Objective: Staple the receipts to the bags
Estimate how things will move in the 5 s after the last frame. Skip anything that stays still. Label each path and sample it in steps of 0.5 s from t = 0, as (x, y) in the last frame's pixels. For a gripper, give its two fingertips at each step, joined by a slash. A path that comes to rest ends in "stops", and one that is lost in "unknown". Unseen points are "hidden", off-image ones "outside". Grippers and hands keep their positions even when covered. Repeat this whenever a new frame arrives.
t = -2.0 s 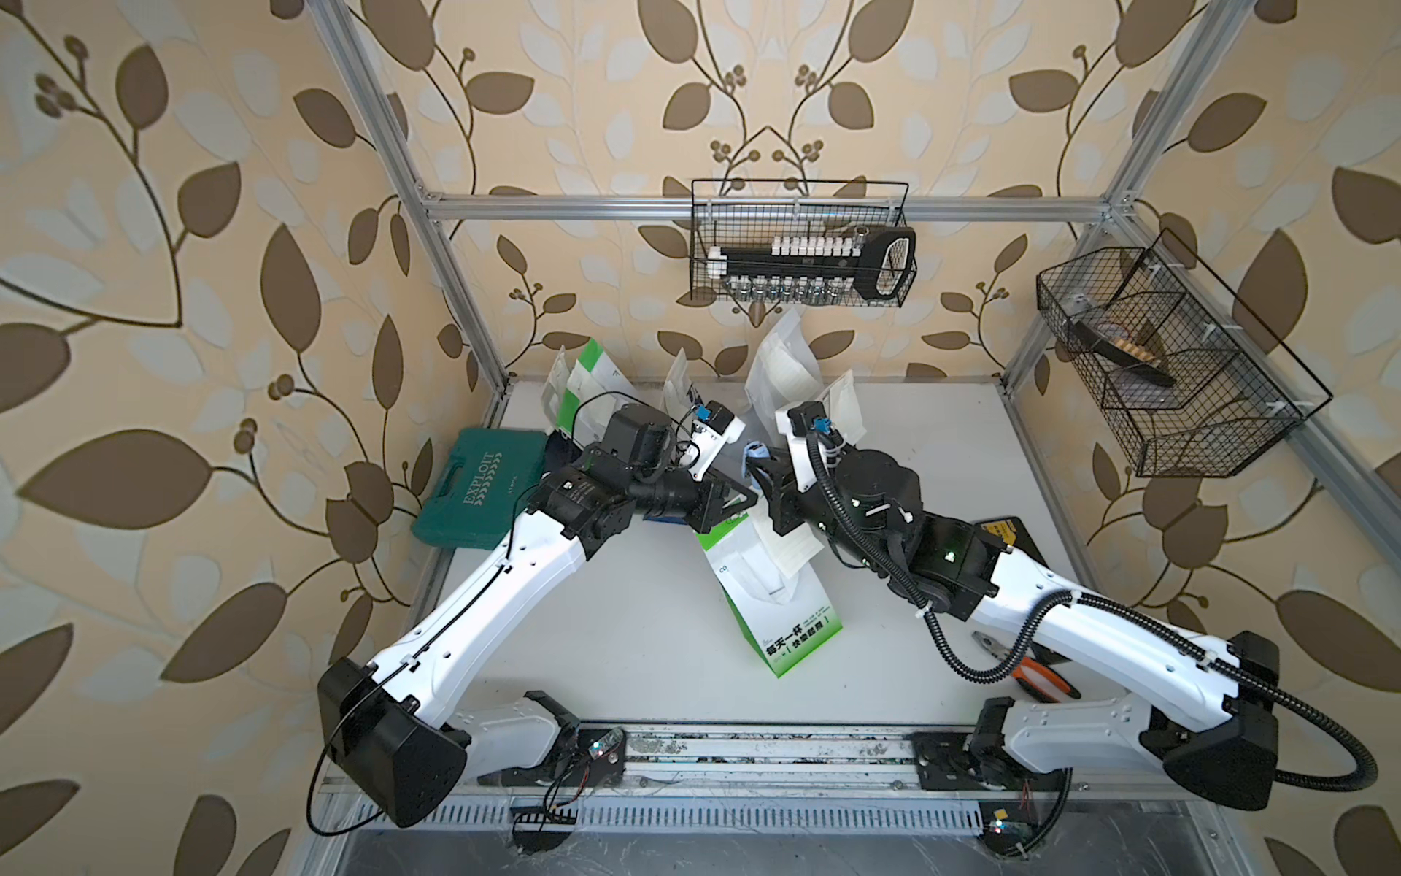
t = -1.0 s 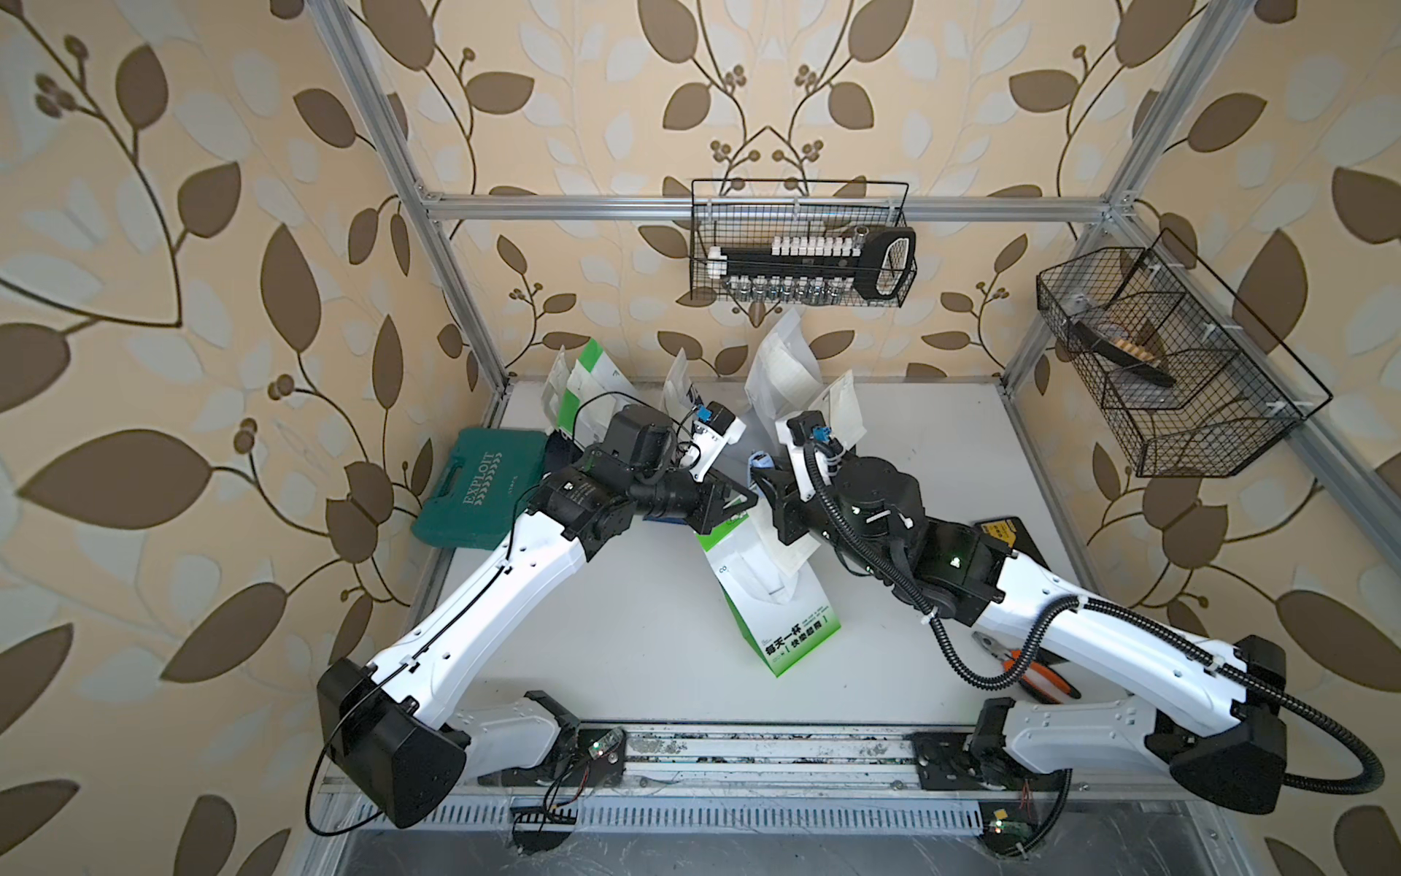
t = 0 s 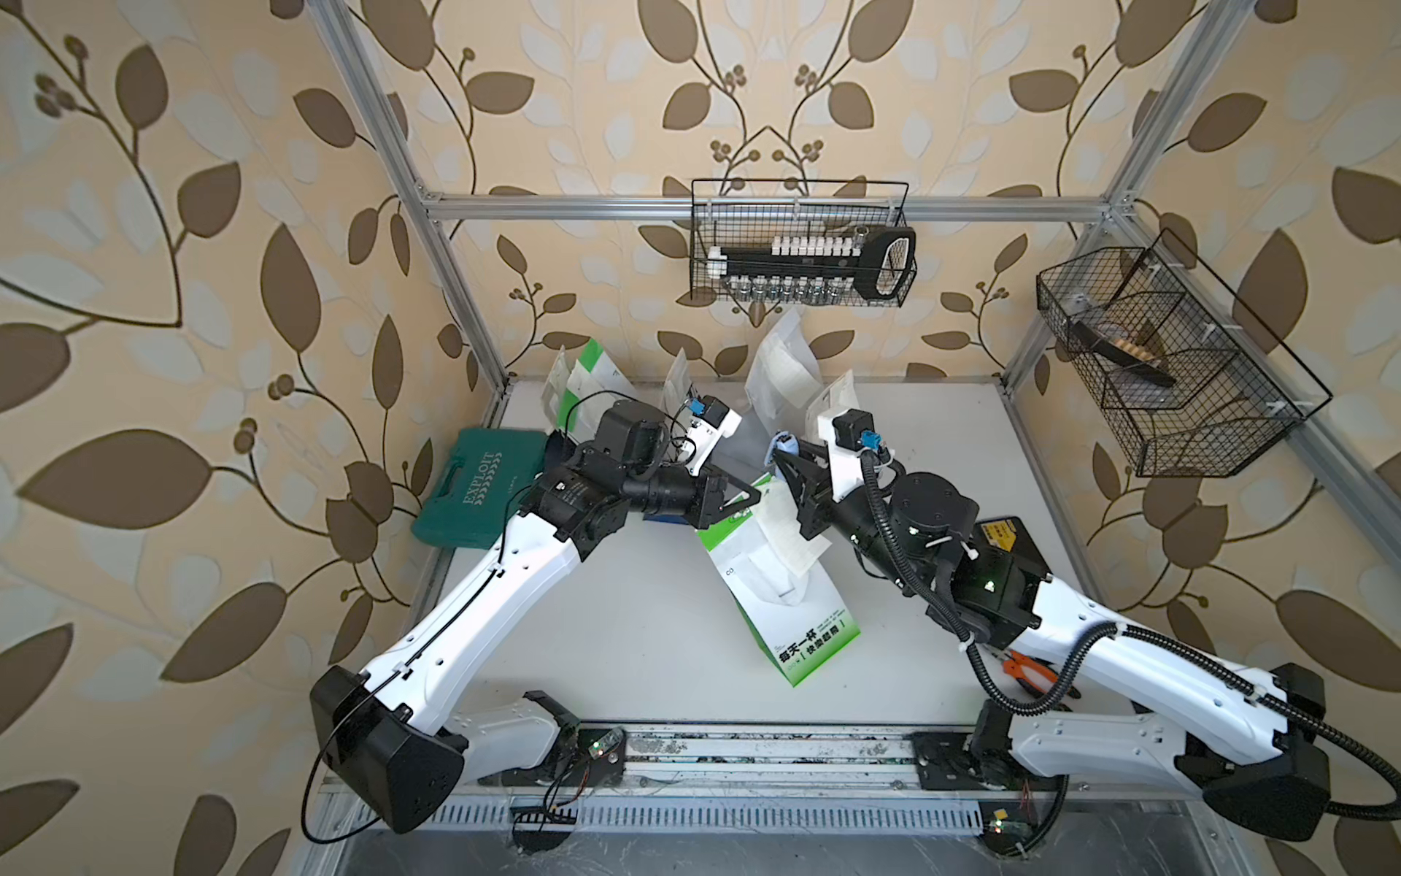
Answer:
white paper receipt: (790, 530) (795, 521) (795, 521) (789, 526) (783, 528) (784, 534) (788, 541) (792, 550) (797, 561) (798, 569) (793, 572)
small light blue stapler: (784, 456) (779, 456) (770, 459) (761, 458) (760, 468) (760, 473) (760, 476) (762, 485) (766, 505) stops
robot's left gripper: (756, 495)/(757, 495) (757, 484)/(758, 484) (759, 483)/(760, 483) (754, 484)/(755, 484) (745, 490)/(746, 491) (742, 495)/(743, 496) (741, 500)/(742, 501) (747, 492)/(748, 493) (753, 509)/(753, 510) (754, 526)/(754, 528) (754, 526)/(754, 528)
robot's right gripper: (776, 452)/(788, 445) (771, 453)/(784, 445) (757, 457)/(769, 448) (752, 457)/(765, 449) (750, 464)/(763, 458) (749, 475)/(761, 470) (747, 481)/(762, 474) (743, 491)/(776, 472) (795, 475)/(830, 442) (764, 533)/(774, 487) (752, 537)/(758, 504)

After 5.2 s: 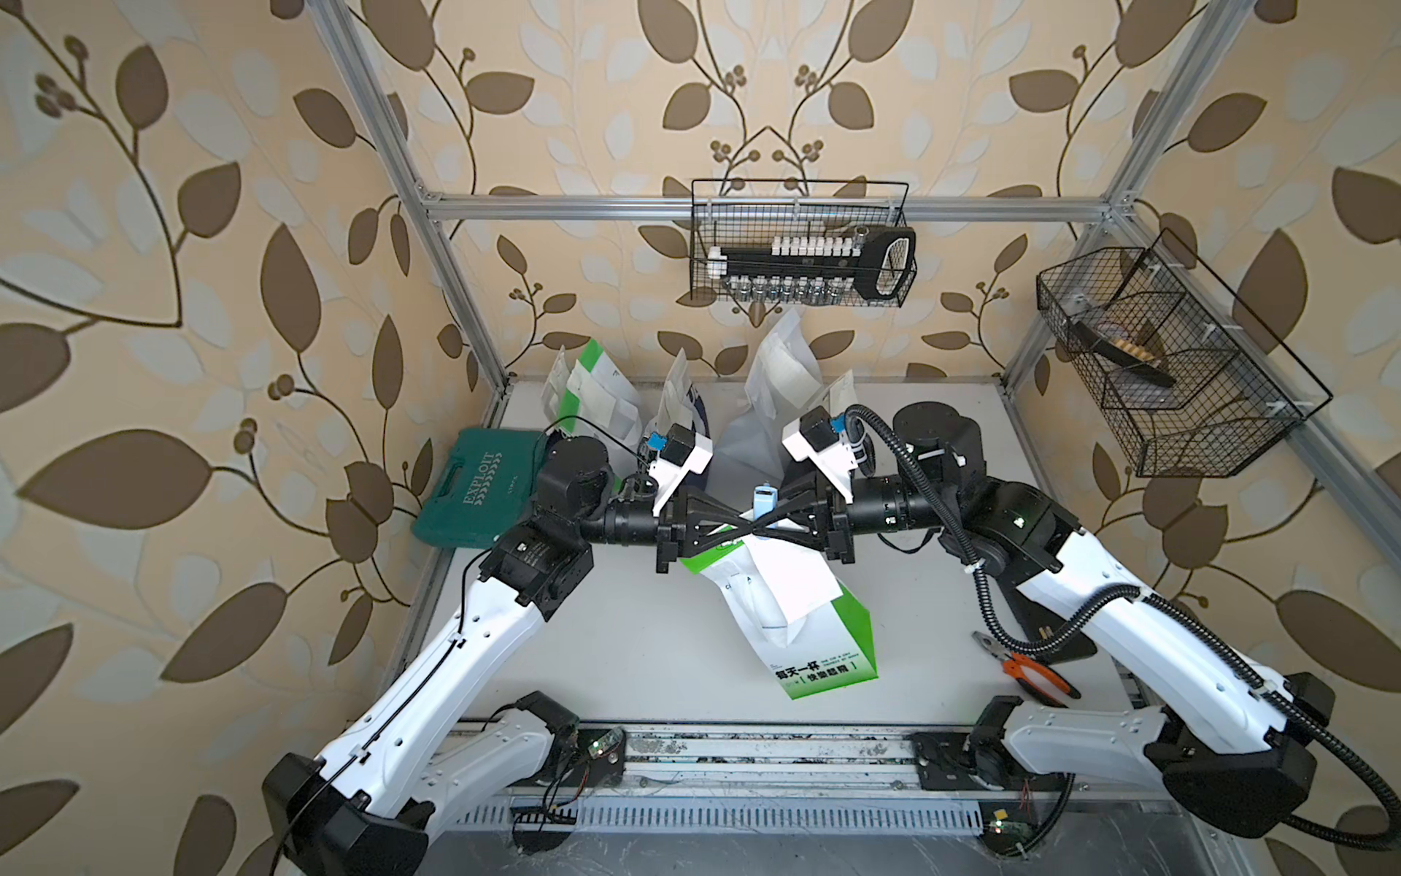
green and white bag: (790, 613) (792, 611) (787, 598) (782, 576) (774, 561) (768, 552) (762, 544) (761, 525) stops
white paper receipt: (790, 572) (796, 565) (791, 552) (783, 530) (773, 515) (767, 504) (763, 495) (770, 473) (776, 463) stops
small light blue stapler: (764, 515) (764, 512) (761, 504) (755, 487) (750, 473) (794, 460) (851, 446) (902, 470) hidden hidden hidden
robot's left gripper: (752, 524)/(752, 526) (751, 523)/(751, 524) (748, 515)/(749, 517) (740, 494)/(741, 495) (736, 488)/(737, 490) (733, 490)/(734, 491) (735, 481)/(736, 482) (745, 444)/(746, 444) (753, 437)/(774, 446) (736, 416)/(792, 439) (632, 442)/(695, 467)
robot's right gripper: (753, 523)/(754, 514) (749, 529)/(760, 488) (757, 499)/(779, 454) (733, 481)/(767, 449) (732, 472)/(767, 448) (740, 460)/(755, 451) (809, 417)/(825, 412) (897, 477)/(913, 476) (917, 505)/(931, 505) (903, 528)/(916, 528) (828, 630)/(839, 626)

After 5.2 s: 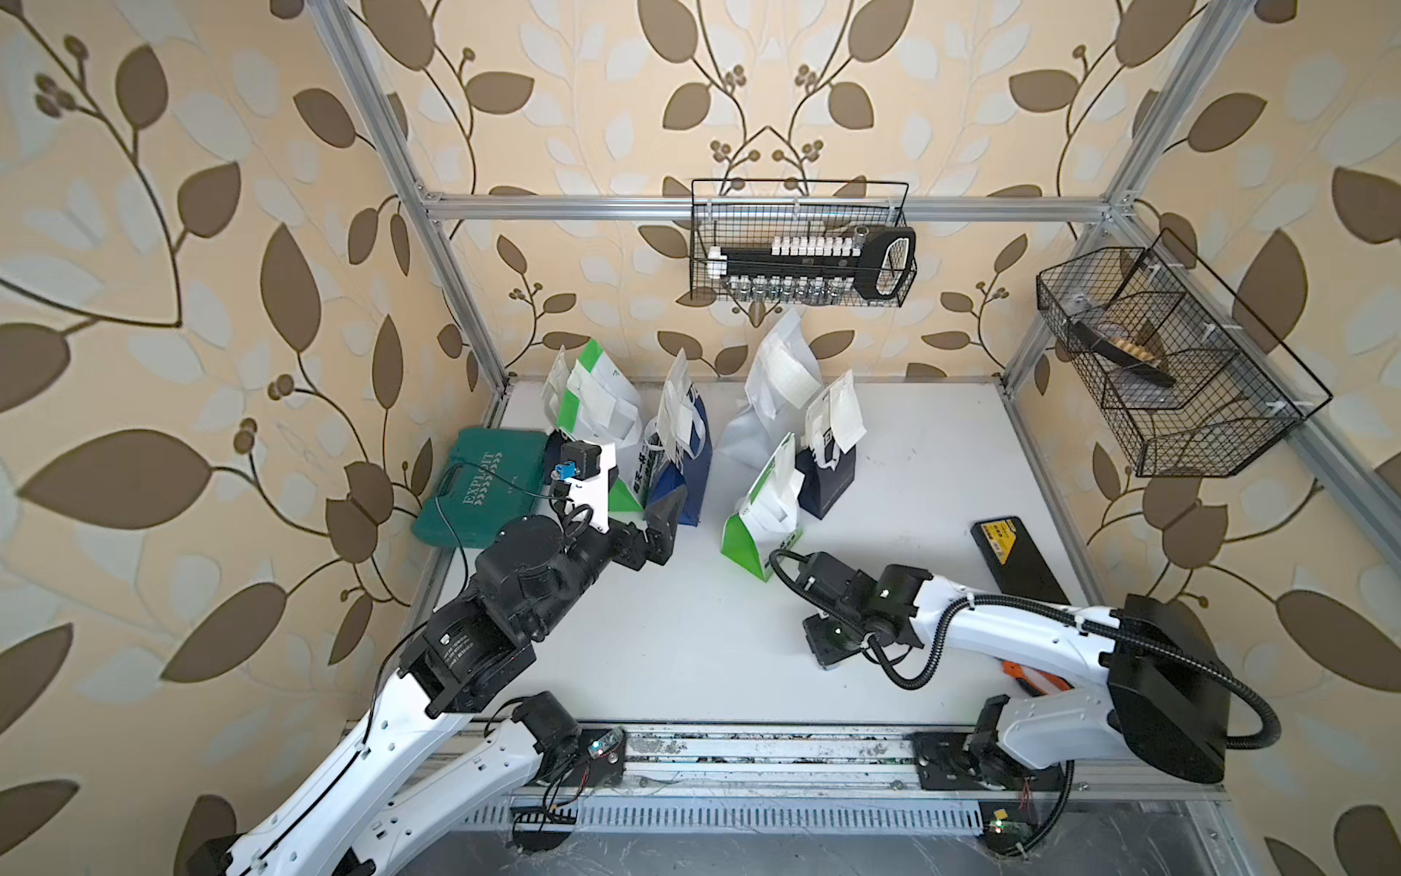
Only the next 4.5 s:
robot's left gripper: (620, 469)/(683, 489) (600, 478)/(665, 493) (556, 521)/(622, 513) (522, 543)/(578, 523) (552, 527)/(604, 518) stops
robot's right gripper: (816, 645)/(827, 640) (806, 640)/(832, 630) (828, 555)/(883, 543) (872, 523)/(933, 525) (887, 512)/(951, 518) (943, 503)/(1005, 520) (920, 506)/(975, 513) (908, 500)/(962, 503) stops

